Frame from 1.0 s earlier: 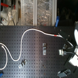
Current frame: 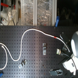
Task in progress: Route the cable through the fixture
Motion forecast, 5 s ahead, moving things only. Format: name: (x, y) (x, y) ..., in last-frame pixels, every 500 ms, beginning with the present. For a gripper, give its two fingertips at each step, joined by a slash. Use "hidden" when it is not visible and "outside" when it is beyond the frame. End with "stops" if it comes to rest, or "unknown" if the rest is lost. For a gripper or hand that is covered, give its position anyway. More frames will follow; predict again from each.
white cable with red band: (27, 46) (26, 46) (26, 45) (26, 45) (26, 44) (26, 44) stops
robot's right gripper: (68, 31)/(69, 31) (66, 33)/(67, 33) (62, 31)/(62, 31) (61, 29)/(61, 29) (61, 30)/(61, 29) (61, 30)/(62, 29) (62, 29)/(62, 28) (61, 28)/(62, 27) (61, 27)/(62, 27) stops

